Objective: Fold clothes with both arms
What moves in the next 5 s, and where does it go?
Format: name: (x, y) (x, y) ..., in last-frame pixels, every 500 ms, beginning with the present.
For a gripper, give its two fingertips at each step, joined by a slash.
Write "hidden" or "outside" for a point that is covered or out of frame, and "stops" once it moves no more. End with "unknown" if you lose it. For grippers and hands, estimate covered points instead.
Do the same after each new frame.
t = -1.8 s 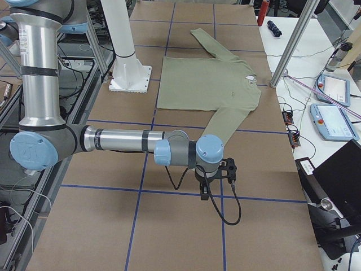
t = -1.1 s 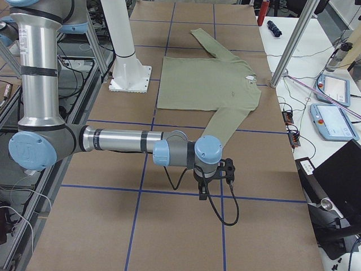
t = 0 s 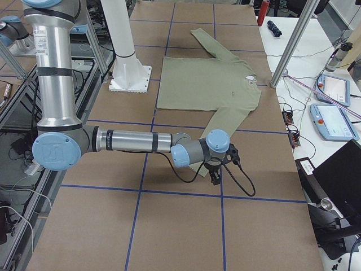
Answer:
robot's right gripper: (206, 163)/(213, 180) (203, 161)/(209, 177) (201, 159)/(205, 175) (195, 163)/(198, 179) (194, 162)/(197, 178) (193, 163)/(196, 177) (193, 164)/(196, 176) (193, 163)/(196, 174) (195, 164)/(196, 171) (196, 167)/(196, 167) (196, 166)/(196, 167)

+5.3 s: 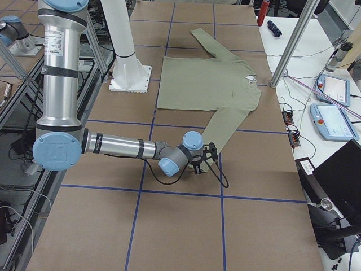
olive green long-sleeved shirt: (212, 89) (212, 89) (212, 89) (212, 89) (212, 89) (212, 89) (212, 88) (212, 88) (211, 85) (210, 83) (210, 81)
robot's right gripper: (195, 162)/(197, 171) (192, 158)/(195, 173) (191, 158)/(194, 173) (192, 160)/(194, 175) (192, 164)/(194, 175) (193, 170)/(194, 170) (197, 163)/(197, 163) (210, 127)/(210, 127) (220, 89)/(220, 89) (226, 59)/(226, 60) (219, 52)/(219, 52)

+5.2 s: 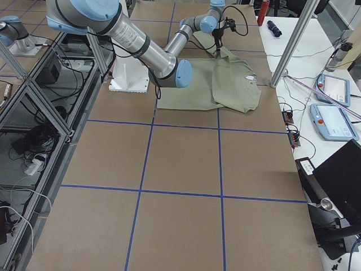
robot's left gripper: outside outside outside outside outside outside outside (209, 2)/(208, 7) (201, 12)/(202, 17) (197, 14)/(198, 19) (193, 25)/(196, 29)
robot's right gripper: (218, 51)/(218, 51) (214, 50)/(214, 50) (209, 49)/(209, 50) (208, 49)/(209, 49) (208, 49)/(208, 49) (202, 47)/(203, 52) (203, 46)/(205, 55) (214, 52)/(215, 61) (222, 76)/(224, 86) (224, 105)/(228, 118) (222, 117)/(227, 130)

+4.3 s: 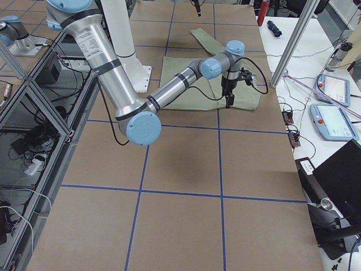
robot's left gripper: (197, 13)/(199, 18) (194, 21)/(197, 25) (192, 28)/(194, 32) (192, 28)/(195, 32) (192, 29)/(194, 33) (192, 31)/(194, 33) (193, 32)/(194, 33) (194, 31)/(194, 32) (199, 32)/(199, 32) (208, 39)/(208, 39) (212, 50)/(212, 50)
robot's right gripper: (224, 97)/(227, 109) (223, 115)/(228, 129) (222, 117)/(227, 130) (222, 117)/(227, 130) (222, 117)/(227, 130) (222, 115)/(227, 129) (222, 115)/(227, 128) (221, 116)/(226, 129) (217, 120)/(222, 134) (212, 126)/(215, 140) (210, 127)/(214, 142)

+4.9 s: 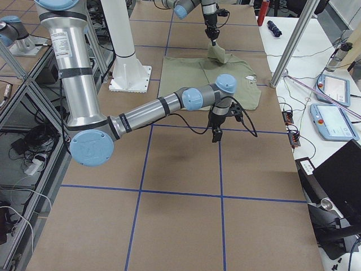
robot's left gripper: (213, 46)/(213, 46) (208, 71)/(208, 71) (208, 80)/(208, 80) (199, 90)/(203, 92) (199, 82)/(204, 85) (194, 62)/(196, 66) (188, 47)/(188, 52) (186, 42)/(185, 47) stops
robot's right gripper: (210, 127)/(214, 141) (210, 127)/(213, 142) (210, 127)/(213, 141) (210, 125)/(214, 139) (210, 121)/(213, 135) (204, 109)/(206, 122) (192, 100)/(192, 112) (173, 94)/(171, 106) (166, 101)/(164, 111) (162, 103)/(160, 112) (159, 104)/(158, 112)

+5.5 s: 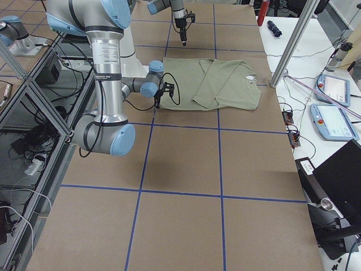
olive green long-sleeved shirt: (208, 84) (209, 84) (209, 84) (209, 84) (210, 84) (210, 84) (210, 84) (210, 84) (209, 83) (207, 81) (197, 80)
robot's left gripper: (185, 42)/(184, 47) (185, 42)/(185, 47) (176, 48)/(177, 53) (163, 56)/(164, 62) (163, 56)/(165, 62) (164, 57)/(165, 62) (163, 58)/(165, 63) (164, 61)/(164, 61) (164, 59)/(164, 59) (161, 51)/(161, 52) (151, 44)/(151, 44)
robot's right gripper: (158, 107)/(158, 108) (158, 105)/(158, 105) (160, 100)/(159, 101) (163, 99)/(162, 100) (164, 99)/(164, 99) (165, 99)/(165, 99) (165, 99)/(165, 99) (165, 99)/(165, 99) (165, 98)/(165, 98) (157, 97)/(157, 97) (144, 91)/(144, 92)

